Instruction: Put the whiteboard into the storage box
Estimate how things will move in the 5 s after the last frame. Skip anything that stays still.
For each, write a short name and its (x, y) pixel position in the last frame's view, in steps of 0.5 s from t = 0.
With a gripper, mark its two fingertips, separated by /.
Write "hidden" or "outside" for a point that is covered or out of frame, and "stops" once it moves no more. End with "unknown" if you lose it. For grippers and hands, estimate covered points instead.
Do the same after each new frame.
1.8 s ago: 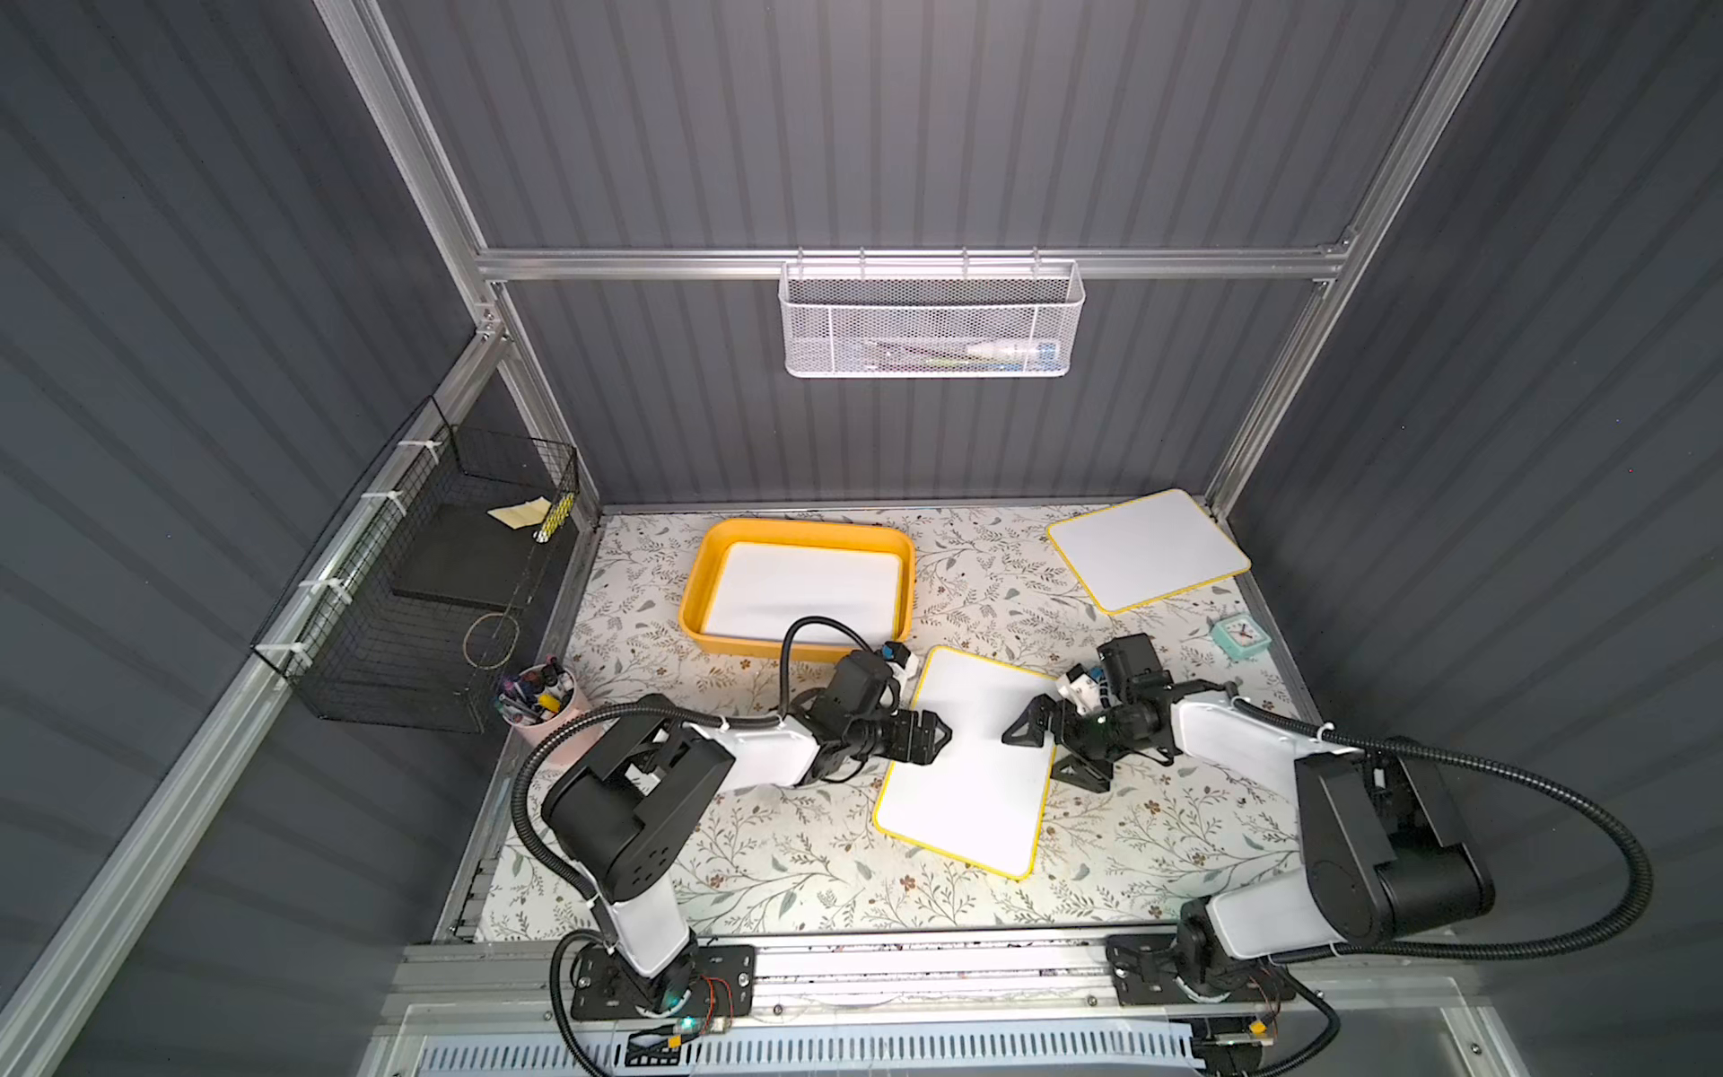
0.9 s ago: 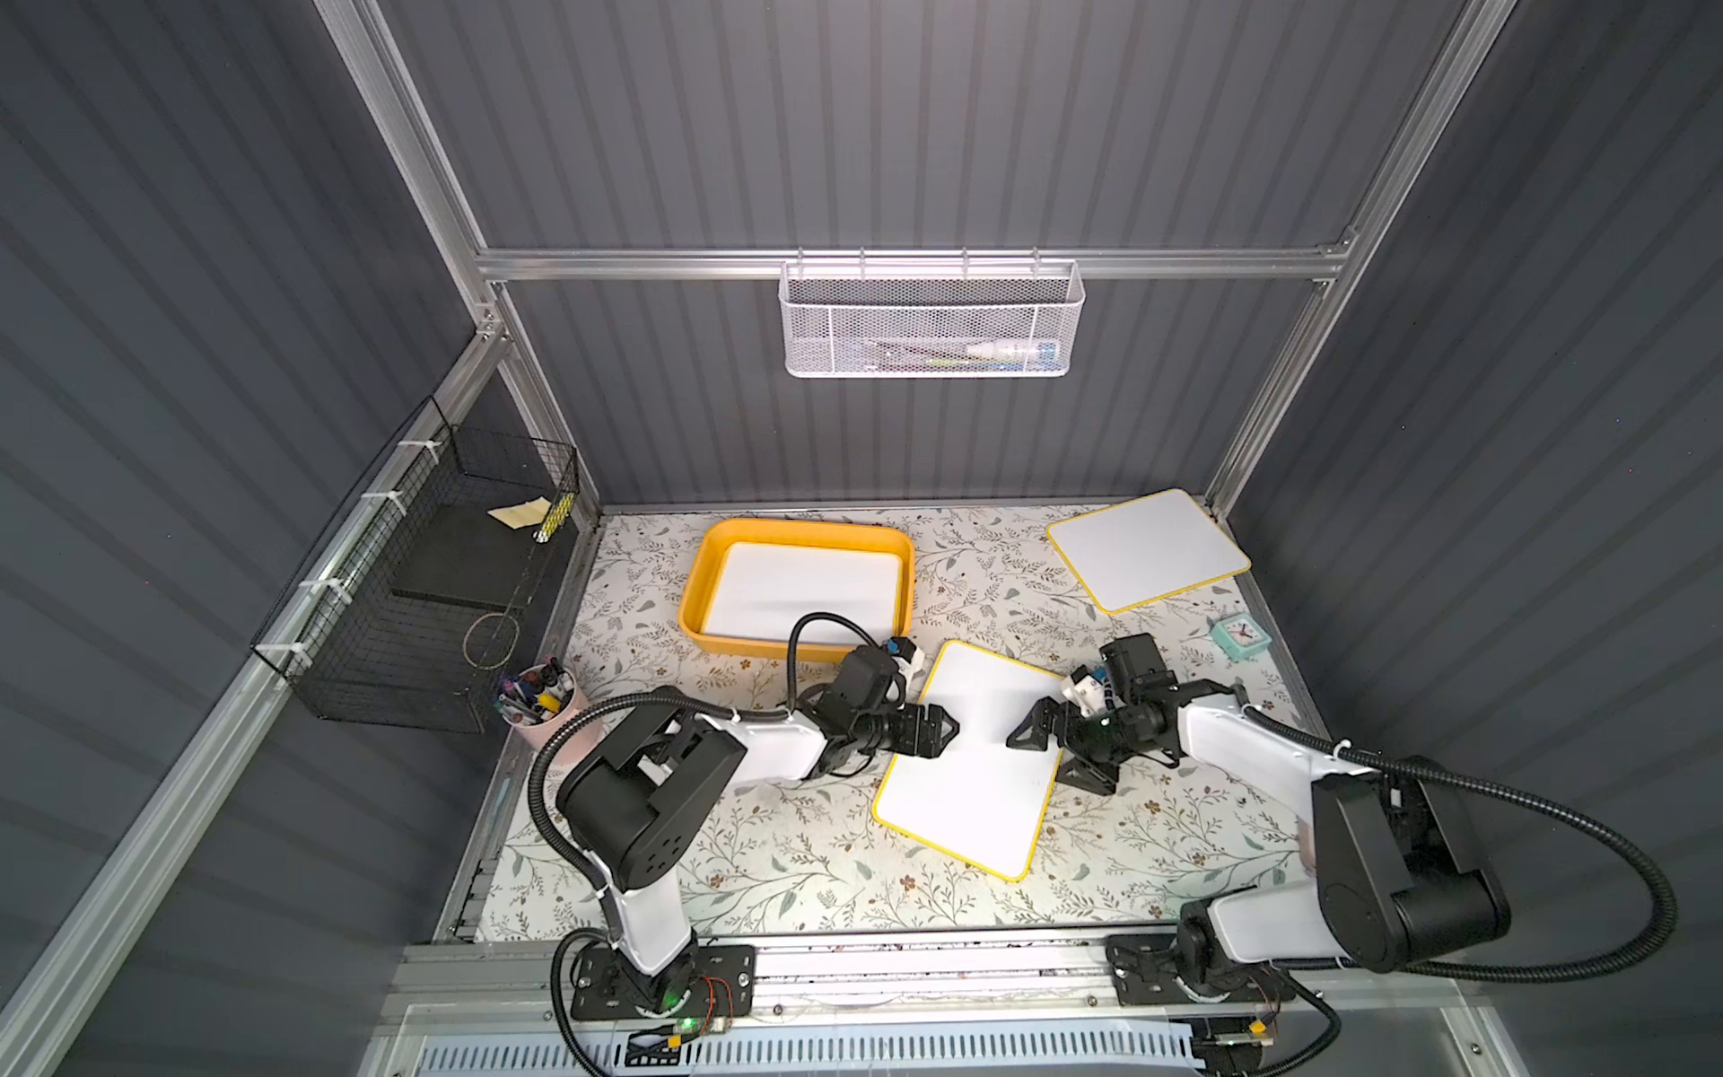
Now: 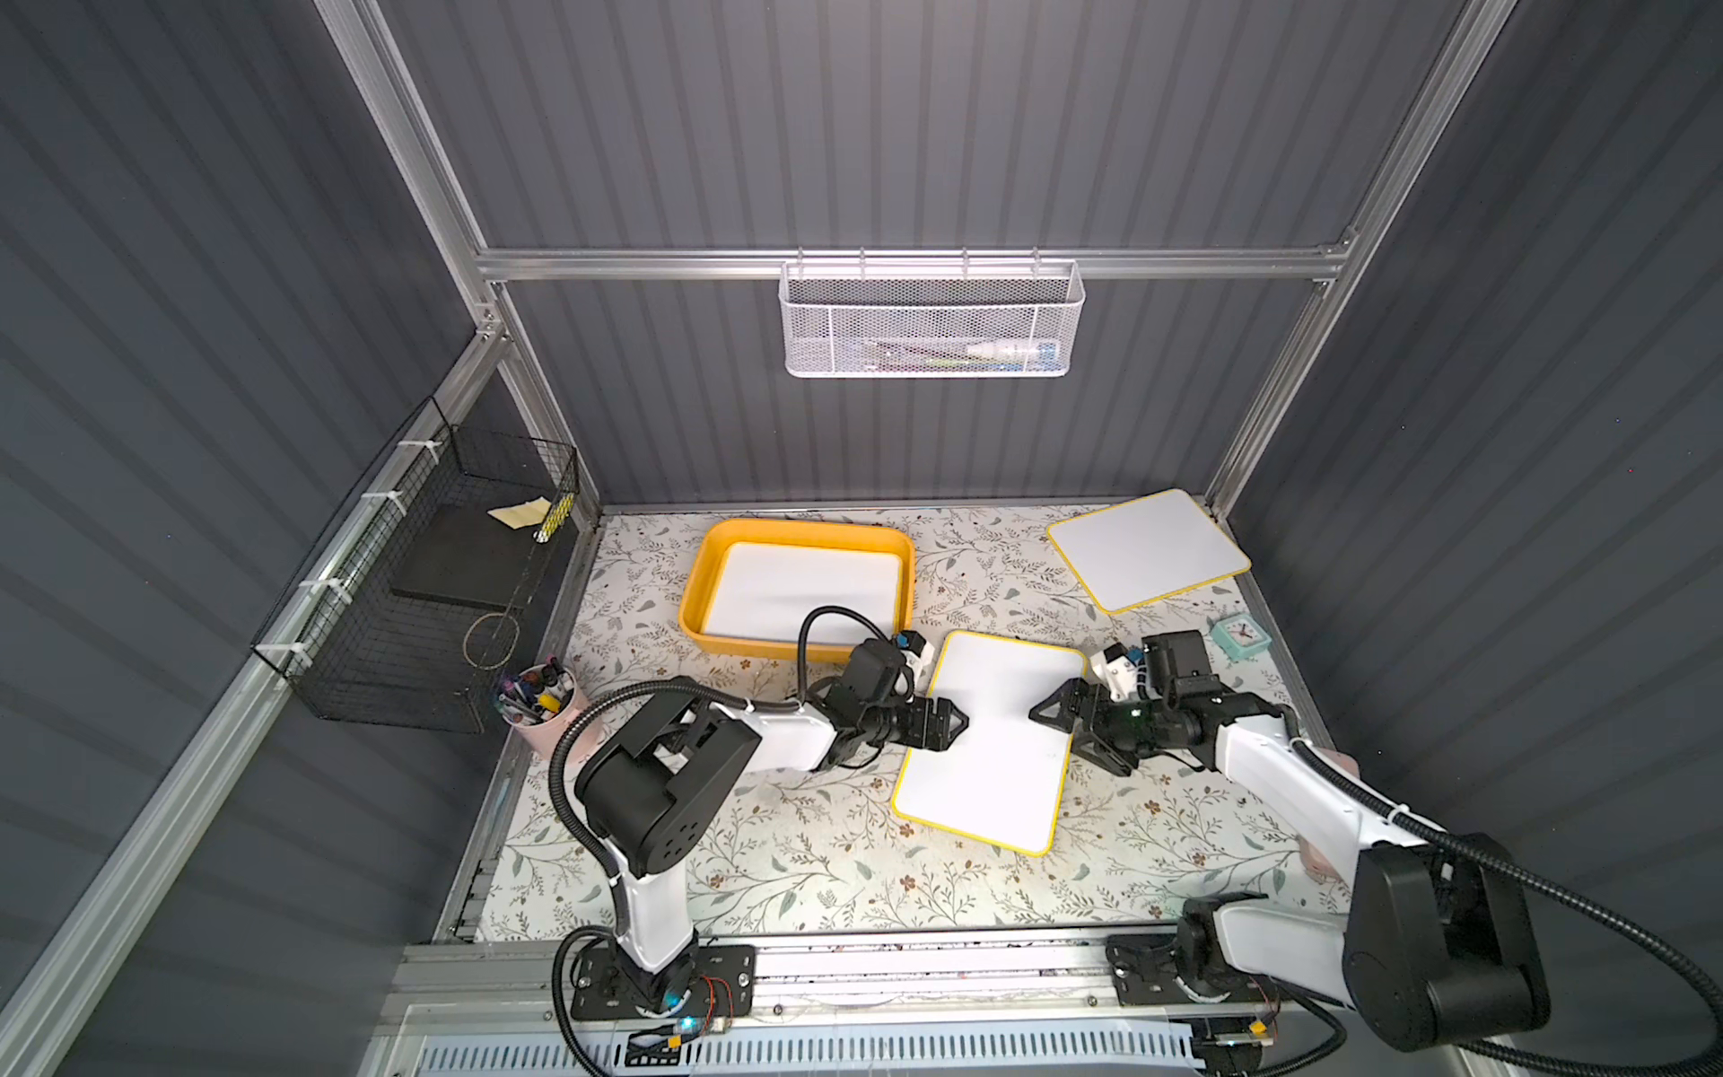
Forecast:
yellow-framed whiteboard: (991, 740) (996, 730) (1011, 727) (1010, 727) (1010, 725) (1014, 709) (1006, 686) (992, 671) (973, 670) (930, 660) (841, 629)
robot's left gripper: (924, 722)/(967, 729) (926, 720)/(969, 728) (941, 727)/(982, 735) (942, 734)/(981, 740) (941, 735)/(978, 736) (930, 733)/(969, 731) (898, 715)/(940, 711) (903, 686)/(931, 676) (917, 655)/(919, 652) (881, 644)/(881, 643) (771, 607)/(771, 606)
robot's right gripper: (1030, 712)/(1065, 740) (1042, 699)/(1068, 722) (1040, 691)/(1055, 706) (1045, 698)/(1053, 706) (1050, 702)/(1052, 704) (1055, 687)/(1057, 689) (1057, 655)/(1058, 656) (1040, 644)/(1040, 645) (1022, 640)/(1023, 641) stops

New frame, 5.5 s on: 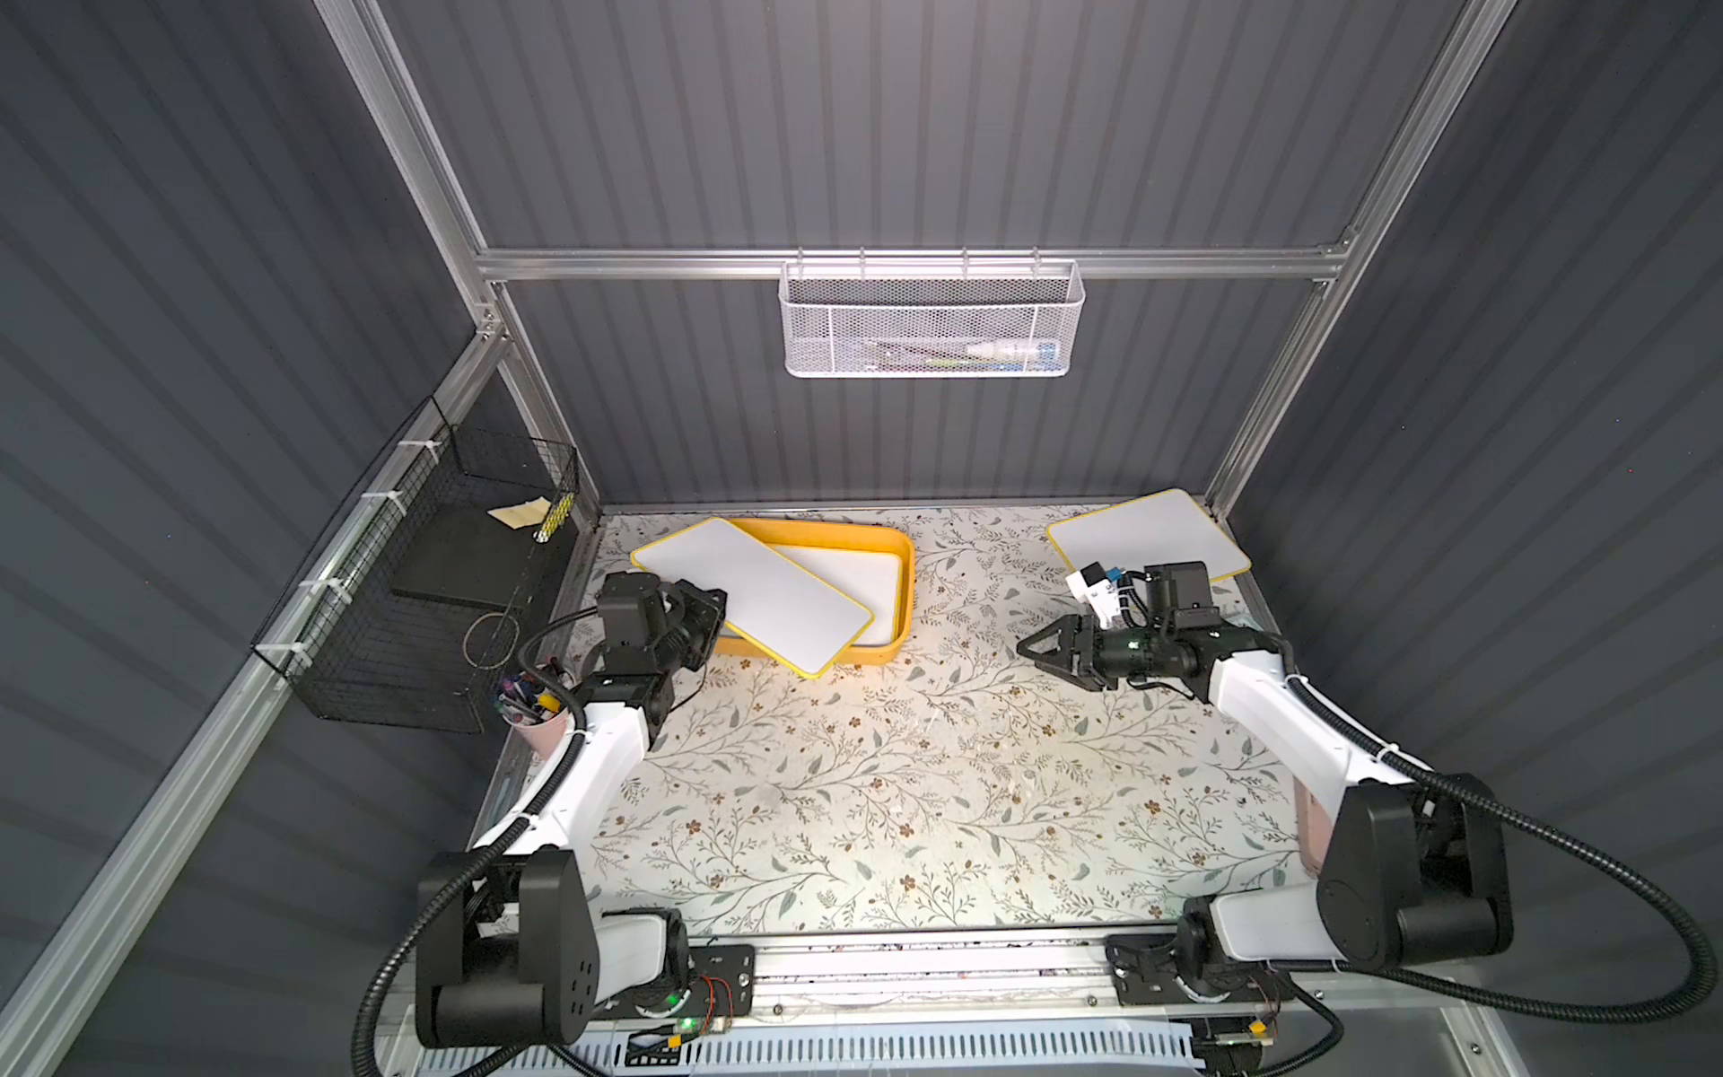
yellow-framed whiteboard: (754, 595) (767, 595) (800, 583) stops
robot's left gripper: (721, 595)/(722, 593) (719, 592)/(720, 590) (764, 586)/(764, 583) (774, 597)/(775, 574) (764, 625)/(793, 571) (742, 599)/(797, 564) (760, 634)/(817, 609) (757, 663)/(814, 641) stops
robot's right gripper: (1020, 649)/(1035, 659) (1021, 656)/(1037, 666) (1026, 665)/(1043, 674) (1026, 666)/(1044, 675) (1024, 667)/(1042, 677) (1028, 648)/(1050, 659) (1064, 580)/(1099, 590) (1080, 584)/(1117, 592) (1075, 590)/(1112, 596) (1067, 596)/(1102, 602) (1059, 608)/(1093, 615)

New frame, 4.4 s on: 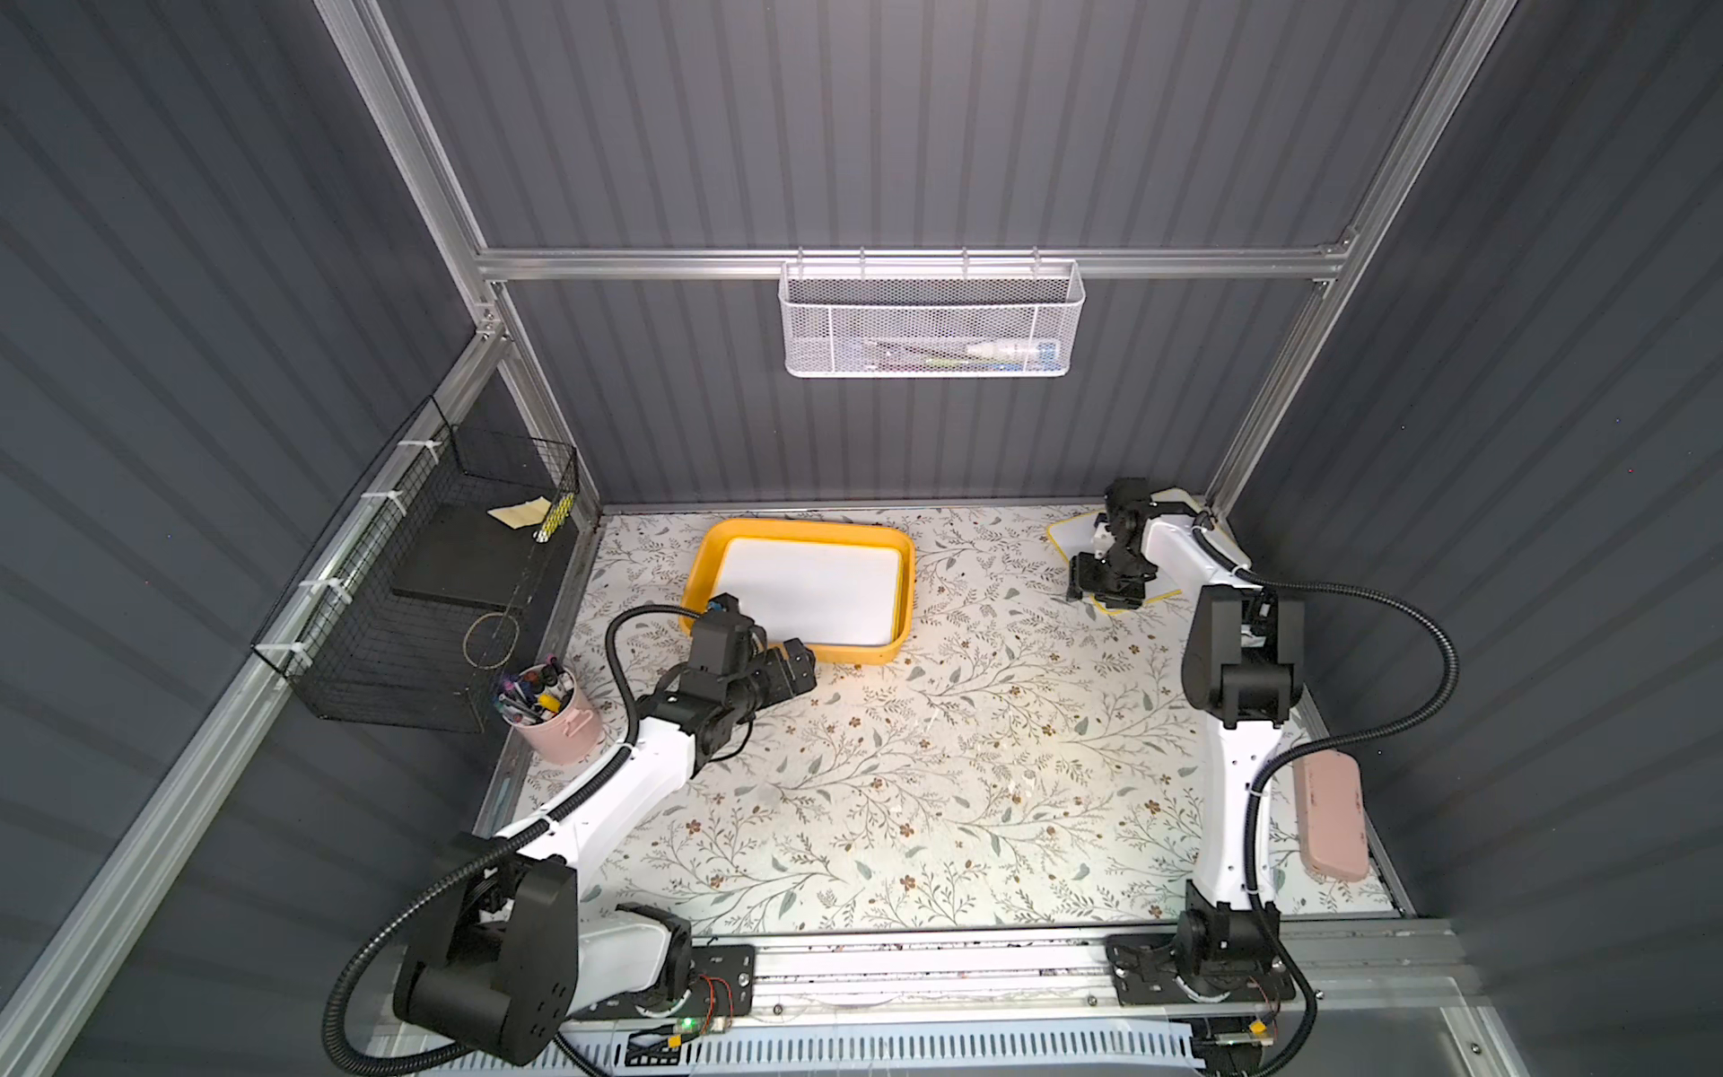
robot's right gripper: (1067, 594)/(1103, 600) (1061, 606)/(1095, 613) (1071, 567)/(1107, 574) (1068, 598)/(1104, 605) (1063, 624)/(1097, 632) (1036, 640)/(1074, 650) (1059, 591)/(1094, 611) (1069, 602)/(1104, 620) (1059, 667)/(1096, 682) (1061, 573)/(1097, 595) (1058, 584)/(1093, 609)

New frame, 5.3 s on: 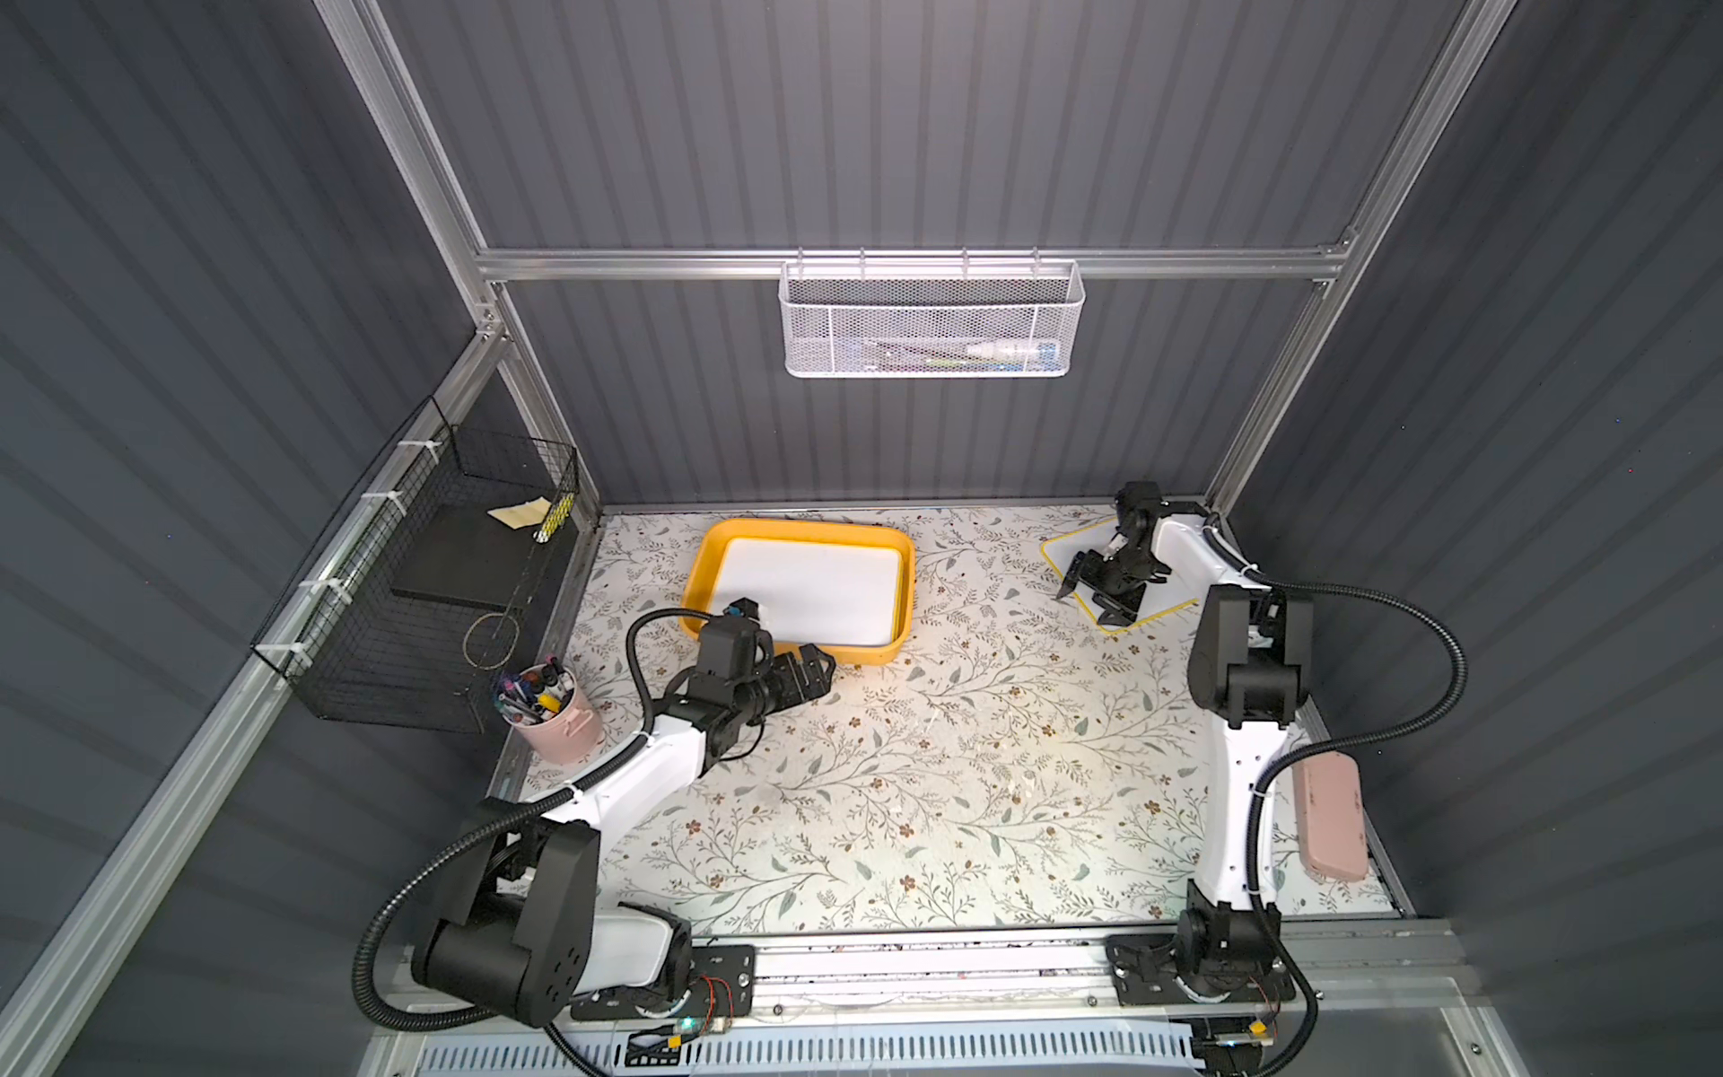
robot's left gripper: (780, 682)/(833, 663) (780, 688)/(833, 669) (789, 691)/(840, 673) (791, 688)/(842, 670) (791, 688)/(843, 672) (852, 627)/(903, 616) (931, 592)/(982, 589) (979, 579)/(1026, 574) (1003, 571)/(1045, 560) (1014, 598)/(1055, 586) (1011, 596)/(1052, 583)
robot's right gripper: (1057, 594)/(1094, 617) (1041, 619)/(1080, 641) (1081, 587)/(1114, 601) (1071, 618)/(1101, 624) (1063, 637)/(1093, 643) (1129, 566)/(1161, 583) (1189, 538)/(1218, 561) (1167, 546)/(1196, 571) (1122, 578)/(1154, 600) (1080, 606)/(1115, 622) (1080, 609)/(1114, 621)

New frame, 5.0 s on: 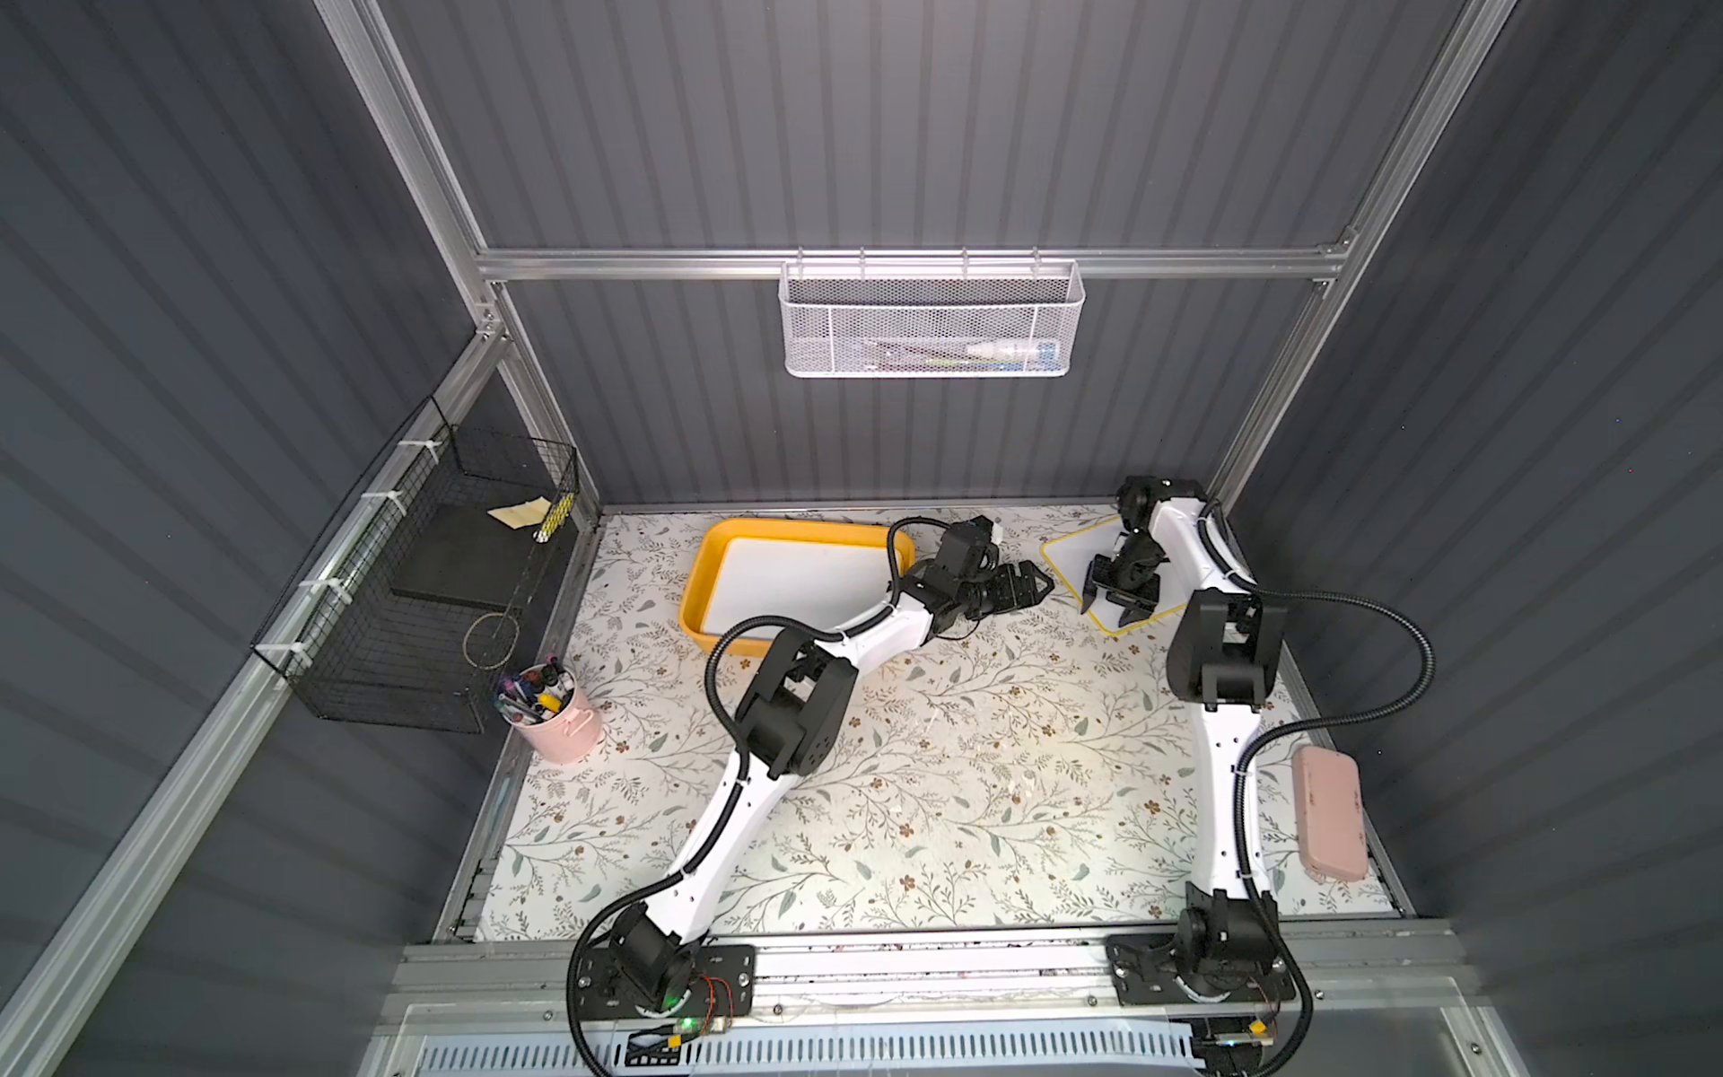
yellow-framed whiteboard: (1141, 565) (1141, 571) (1141, 574) (1141, 574) (1141, 576) (1141, 581) (1141, 584) (1139, 599) stops
robot's left gripper: (1011, 596)/(1052, 583) (1005, 591)/(1049, 581) (1001, 601)/(1045, 591) (1000, 606)/(1043, 595) (997, 613)/(1040, 603) (997, 609)/(1041, 599) (997, 610)/(1040, 600) (995, 615)/(1039, 605) (996, 609)/(1040, 600) (988, 617)/(1033, 608) (970, 616)/(1017, 609)
robot's right gripper: (1080, 609)/(1114, 621) (1081, 623)/(1115, 634) (1092, 617)/(1128, 623) (1090, 618)/(1123, 624) (1085, 631)/(1120, 638) (1085, 632)/(1120, 639) (1081, 636)/(1118, 642) (1086, 661)/(1122, 668) (1087, 678)/(1125, 684) (1059, 619)/(1097, 633) (1046, 625)/(1082, 641)

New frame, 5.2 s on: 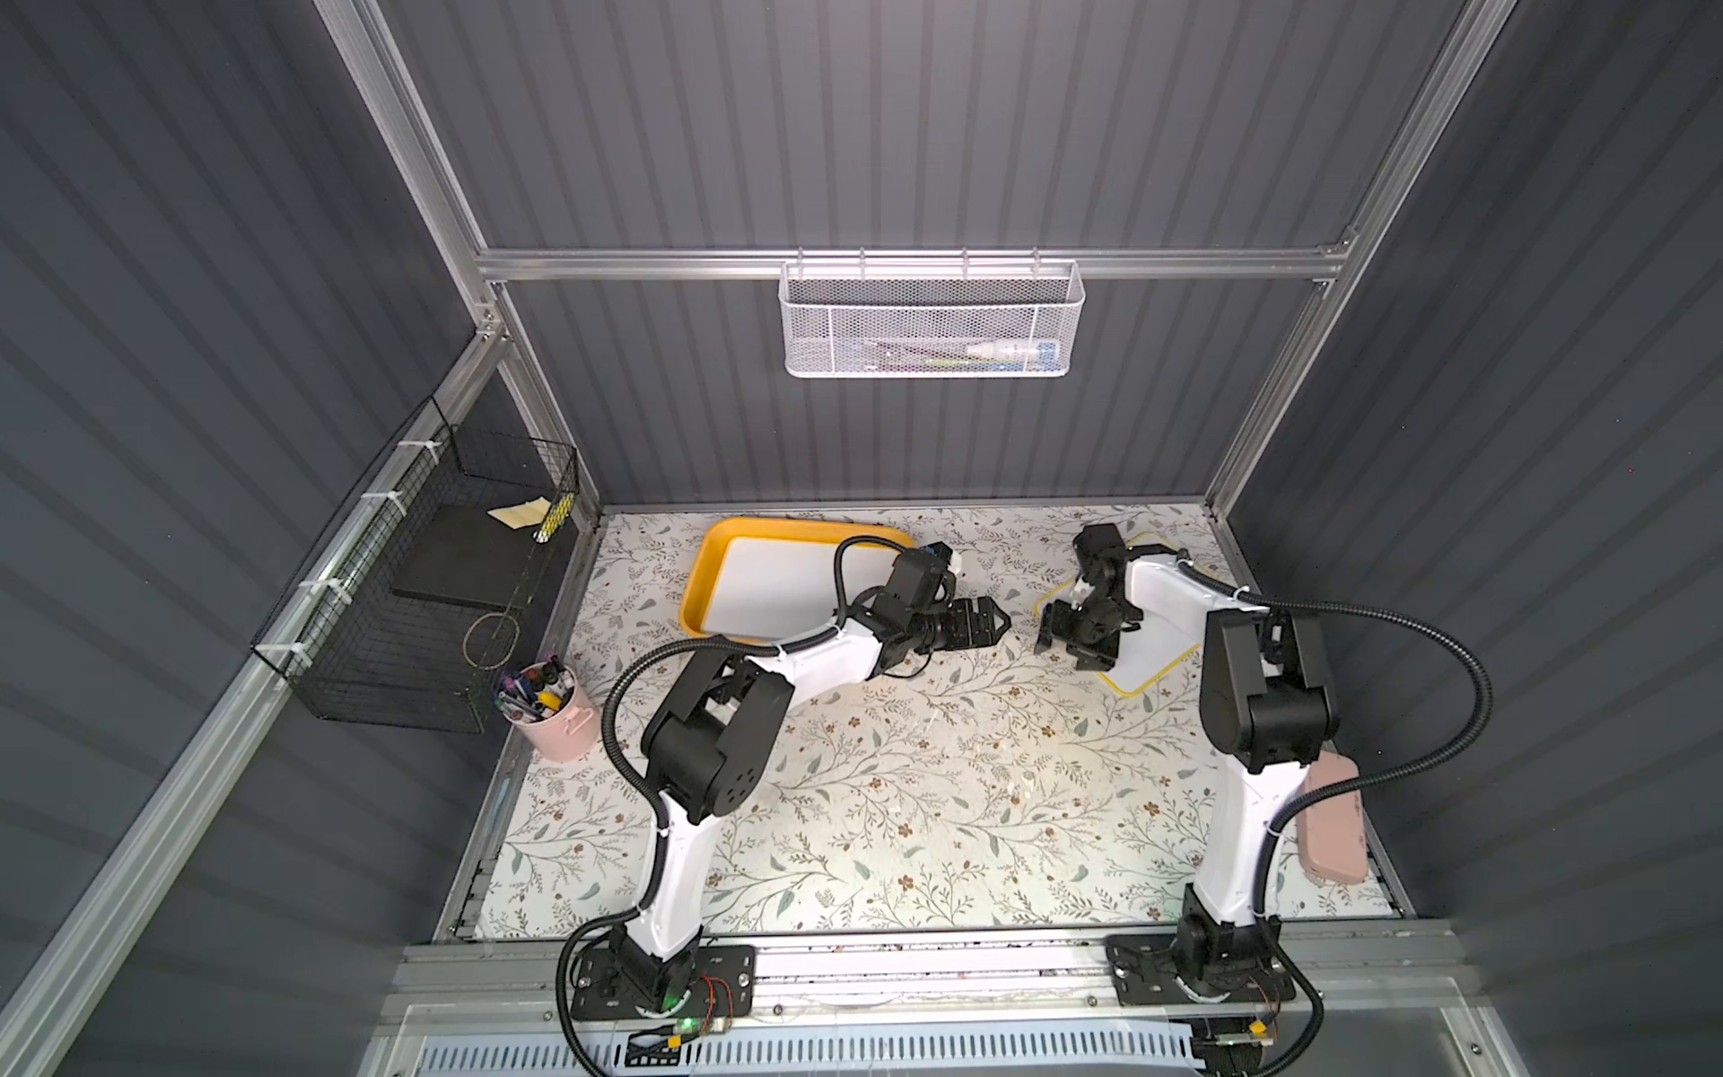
yellow-framed whiteboard: (1139, 611) (1139, 611) (1139, 611) (1137, 613) (1111, 628) (1063, 666) (1041, 695) (1038, 697) (1031, 696) stops
robot's left gripper: (958, 626)/(1006, 619) (936, 632)/(984, 624) (932, 641)/(980, 634) (930, 644)/(978, 637) (927, 644)/(976, 637) (923, 640)/(972, 632) (935, 620)/(986, 615) (965, 636)/(1012, 637) (970, 660)/(1017, 663) (952, 679)/(1001, 682) (950, 676)/(999, 678)
robot's right gripper: (1034, 647)/(1072, 662) (1004, 679)/(1044, 689) (1034, 627)/(1082, 644) (1050, 629)/(1097, 653) (1021, 640)/(1071, 662) (928, 727)/(982, 738) (998, 748)/(1056, 773) (1041, 741)/(1085, 782) (1057, 694)/(1093, 739) (1050, 677)/(1089, 715) (1044, 687)/(1079, 723)

